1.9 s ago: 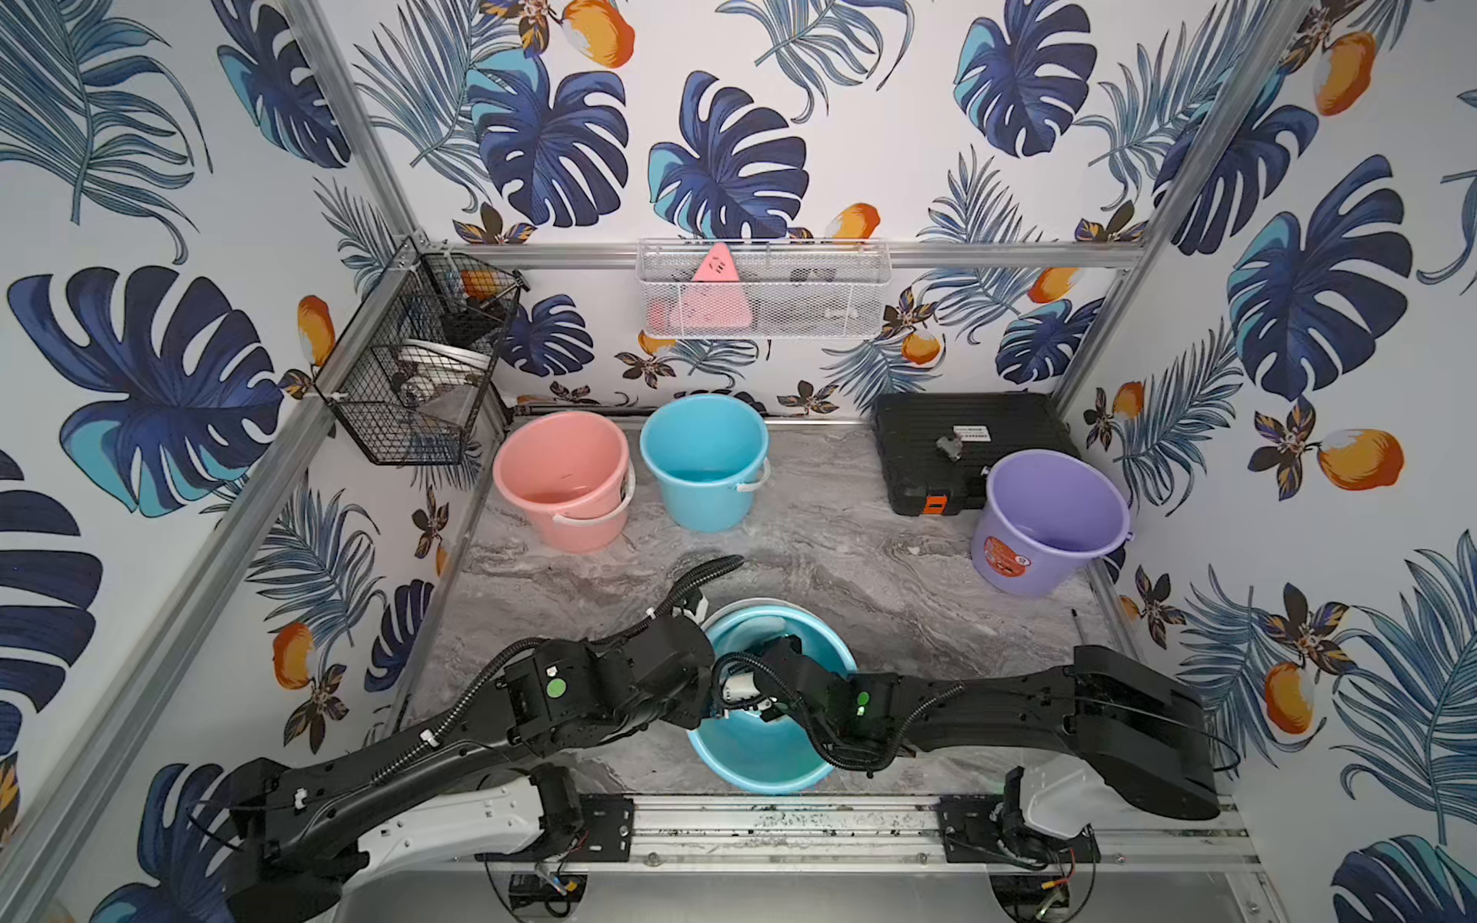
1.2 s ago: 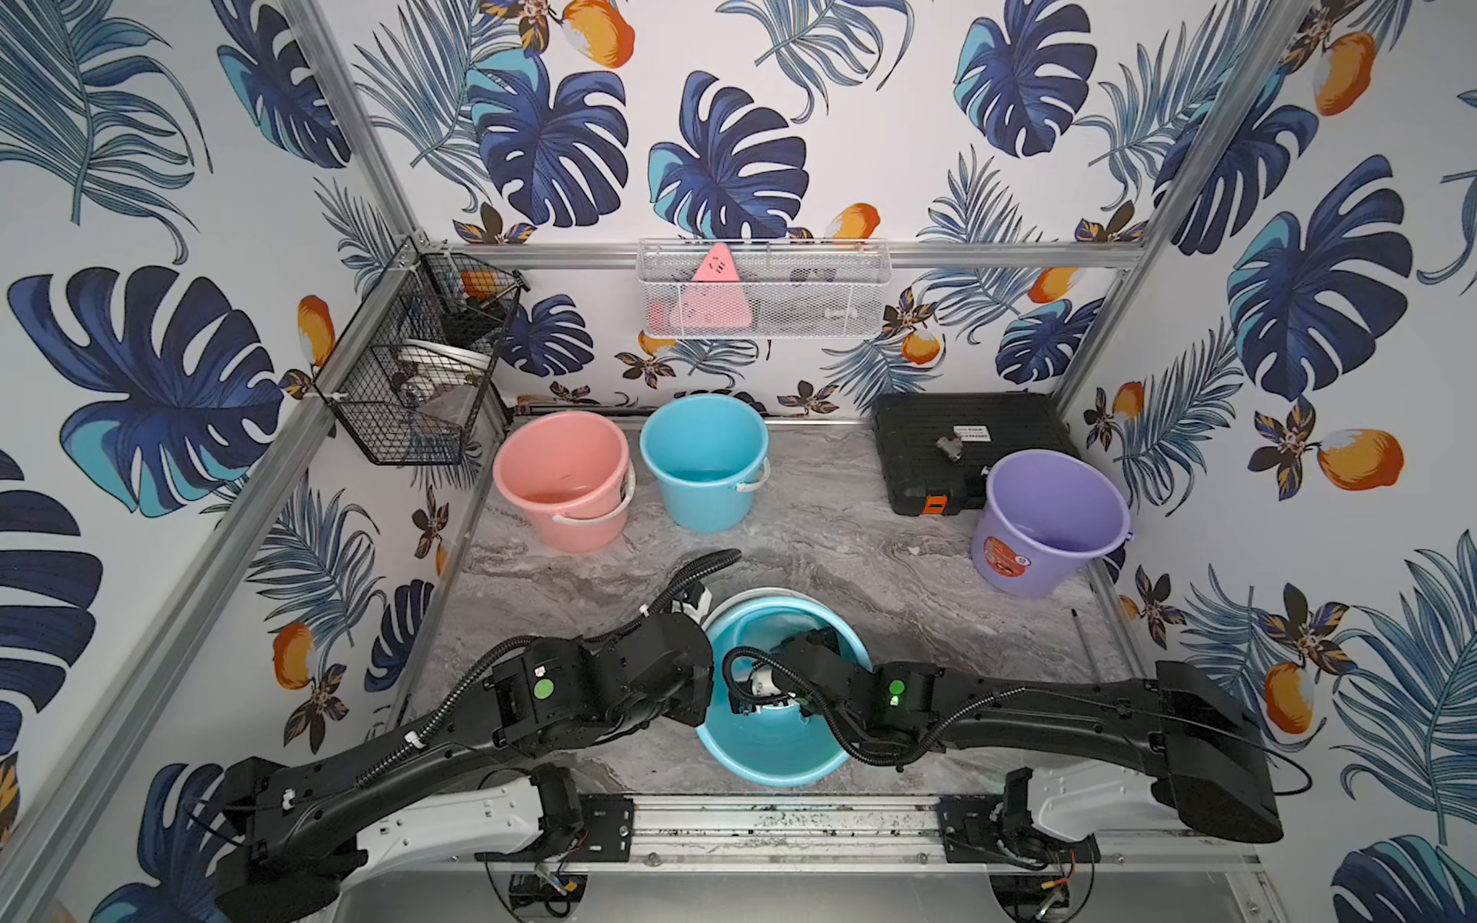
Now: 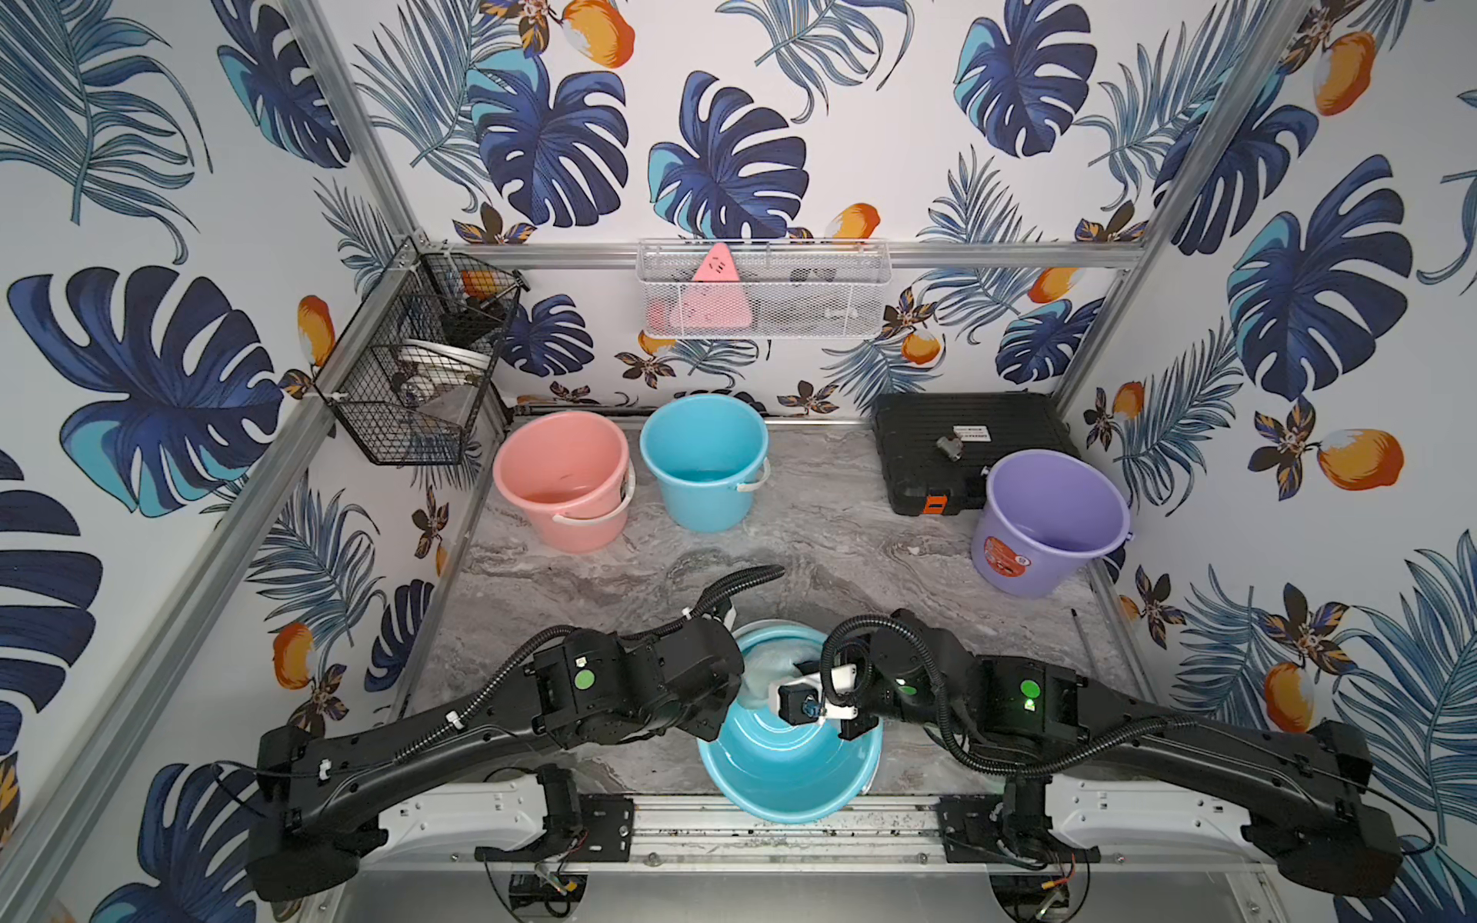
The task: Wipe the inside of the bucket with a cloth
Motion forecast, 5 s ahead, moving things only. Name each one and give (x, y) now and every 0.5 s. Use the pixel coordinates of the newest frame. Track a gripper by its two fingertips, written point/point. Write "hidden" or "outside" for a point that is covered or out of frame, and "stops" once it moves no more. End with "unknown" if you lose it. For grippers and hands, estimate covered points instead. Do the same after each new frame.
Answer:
pale green cloth: (775, 671) (783, 686) (776, 697) (770, 704) (762, 687) (777, 718) (791, 734) (805, 722) (818, 709) (810, 735) (786, 750)
robot's right gripper: (786, 672)/(786, 667) (777, 665)/(776, 661) (755, 660)/(754, 657) (750, 677)/(750, 673) (762, 649)/(761, 645) (783, 654)/(781, 651) (776, 691)/(774, 688) (769, 692)/(767, 688) (804, 668)/(803, 664) (816, 696)/(814, 692) (812, 735)/(810, 732)

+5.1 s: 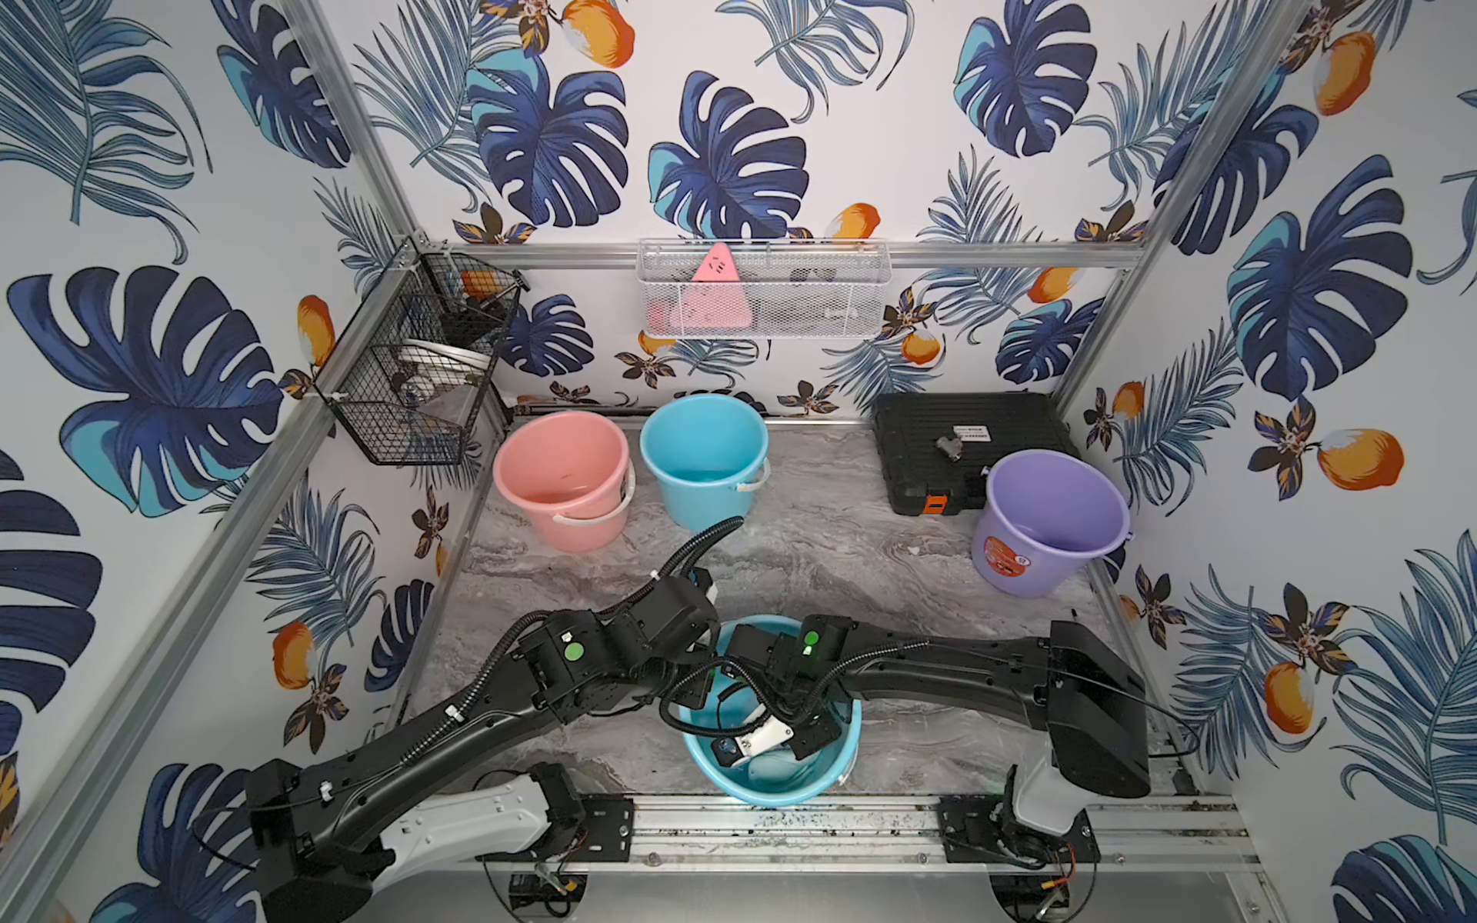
light blue bucket: (771, 711) (765, 708) (763, 707) (768, 713) (773, 718) (782, 710) (792, 693) (768, 683) stops
pale green cloth: (778, 752) (786, 739) (789, 733) (782, 748) (774, 763) (772, 747) (773, 711) (801, 699) (777, 739) (757, 733) (742, 724)
robot's right gripper: (791, 736)/(789, 733) (780, 734)/(778, 730) (814, 718)/(812, 714) (806, 743)/(804, 739) (774, 776)/(771, 772) (765, 757)/(762, 753) (769, 716)/(767, 711) (801, 677)/(802, 673) (766, 702)/(769, 700) (715, 716)/(718, 715) (718, 724)/(721, 723)

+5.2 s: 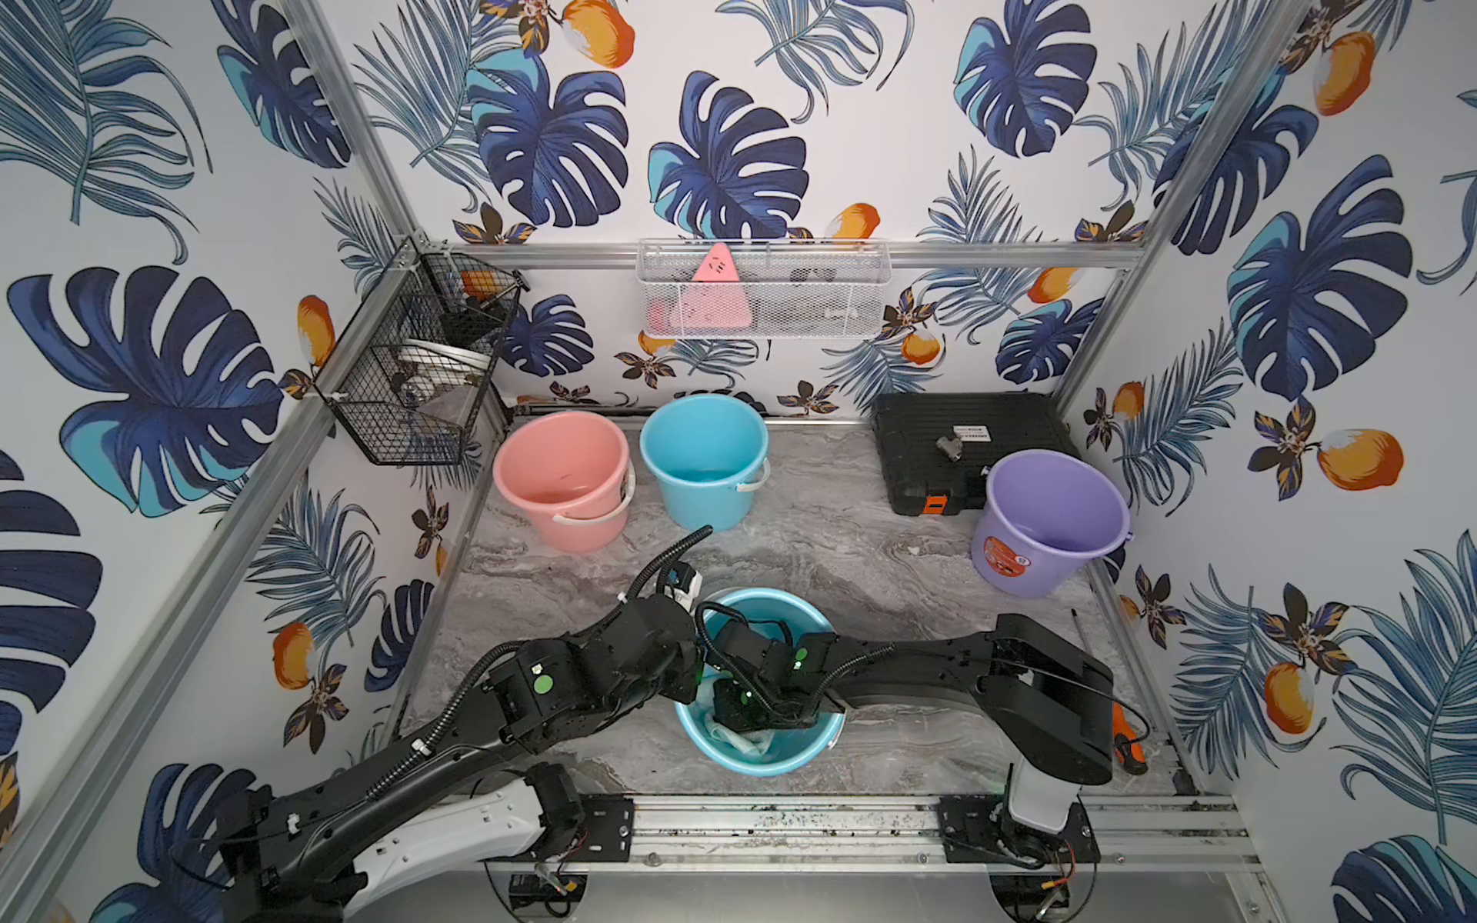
light blue bucket: (759, 681) (770, 683) (775, 689) (778, 701) (780, 708) (768, 706) (773, 711) stops
pale green cloth: (736, 720) (752, 728) (781, 741) (759, 713) (738, 695) (732, 704) (740, 694) (754, 678) (765, 682) stops
robot's left gripper: (696, 643)/(704, 646) (704, 644)/(712, 647) (709, 649)/(717, 652) (713, 657)/(721, 660) stops
robot's right gripper: (722, 719)/(726, 719) (734, 715)/(737, 715) (746, 714)/(748, 711) (759, 707)/(758, 703) (721, 709)/(719, 705) (712, 706)/(711, 703) (729, 706)/(728, 702) (758, 668)/(757, 664) (766, 664)/(764, 661) (756, 698)/(754, 695) (740, 672)/(738, 669)

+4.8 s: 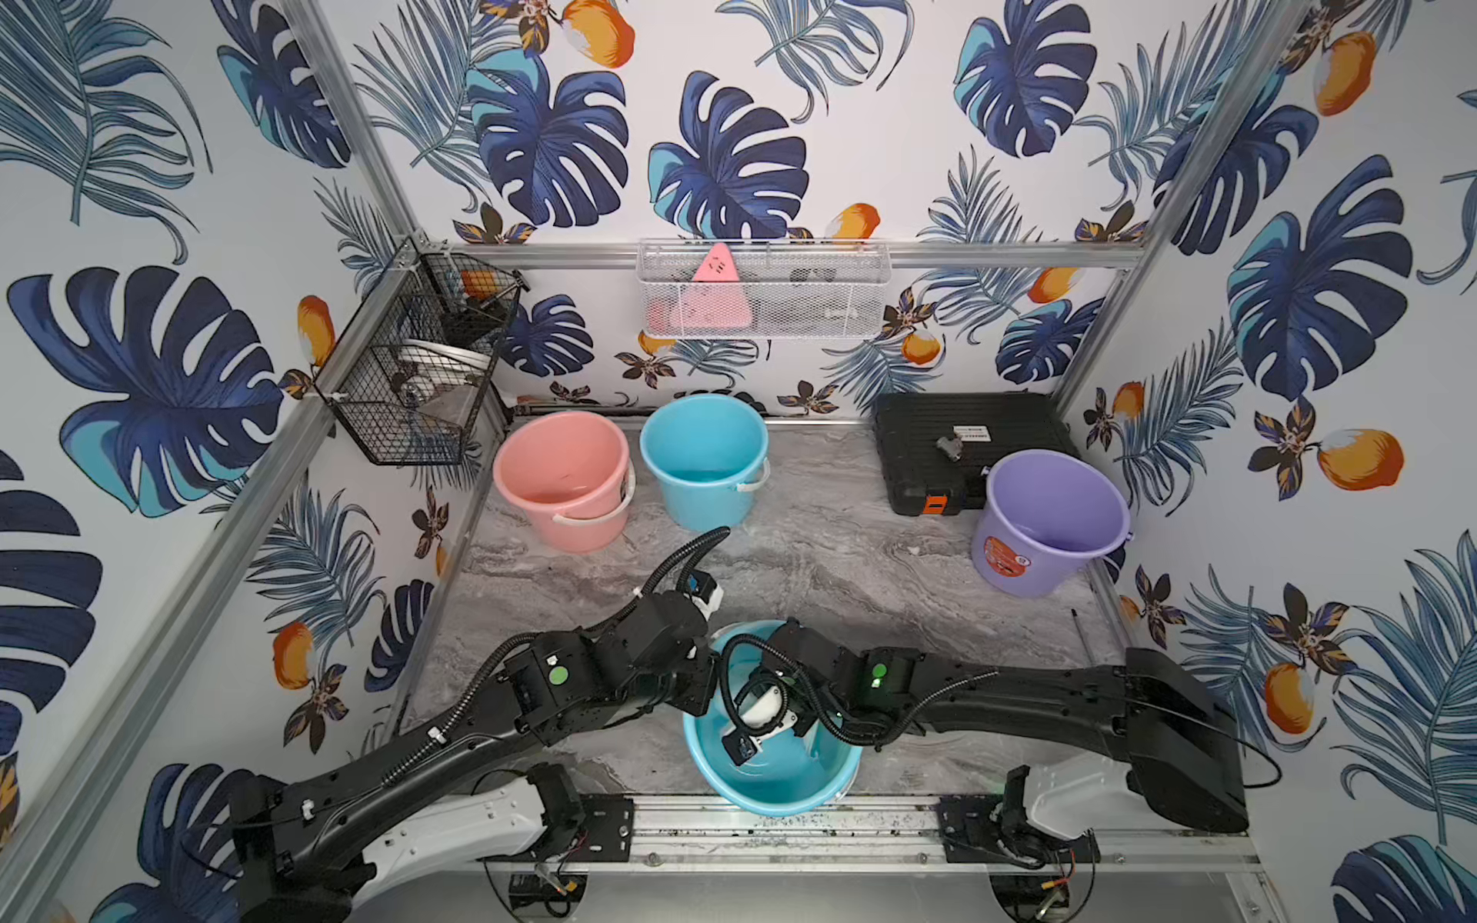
pale green cloth: (768, 699) (757, 674) (818, 742) (797, 791) (752, 711) (793, 704) (872, 752) (803, 773) (734, 704) (759, 653) (859, 743)
robot's right gripper: (752, 688)/(749, 685) (764, 653)/(762, 651) (842, 716)/(839, 713) (751, 773)/(748, 769) (728, 691)/(726, 688) (785, 641)/(783, 639) (854, 718)/(851, 714) (765, 763)/(762, 759) (736, 693)/(733, 690) (770, 641)/(768, 639) (846, 697)/(843, 693)

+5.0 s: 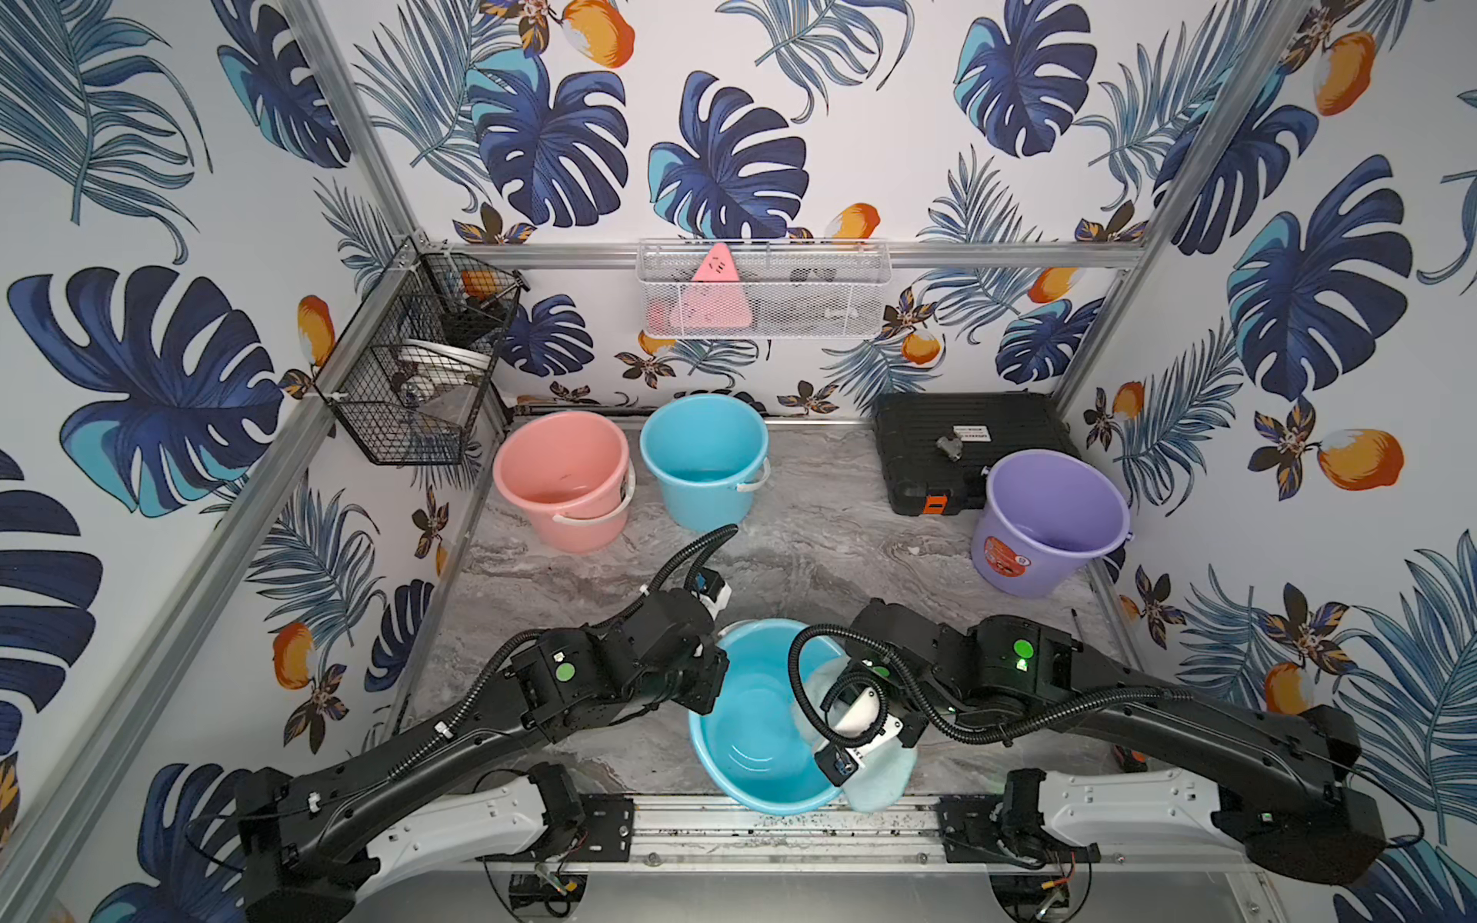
light blue bucket: (778, 715) (782, 712) (790, 686) (790, 625) (774, 606) (761, 603) stops
pale green cloth: (859, 743) (820, 759) (793, 659) (876, 539) (906, 556) (883, 612) (894, 621) (891, 630) stops
robot's left gripper: (719, 662)/(727, 665) (723, 663)/(731, 666) (726, 643)/(734, 646) (729, 584)/(737, 585) (707, 578)/(714, 578) (689, 576)/(705, 575) (655, 569)/(696, 566) (603, 565)/(668, 559) (542, 582)/(607, 565) (560, 566)/(619, 560) (565, 549)/(624, 547)
robot's right gripper: (846, 697)/(843, 693) (780, 767)/(777, 763) (772, 633)/(772, 629) (904, 502)/(908, 500) (943, 528)/(947, 528) (872, 596)/(893, 601) (865, 560)/(919, 571) (859, 554)/(906, 556) (912, 579)/(972, 575) (940, 571)/(998, 577) (942, 551)/(996, 558)

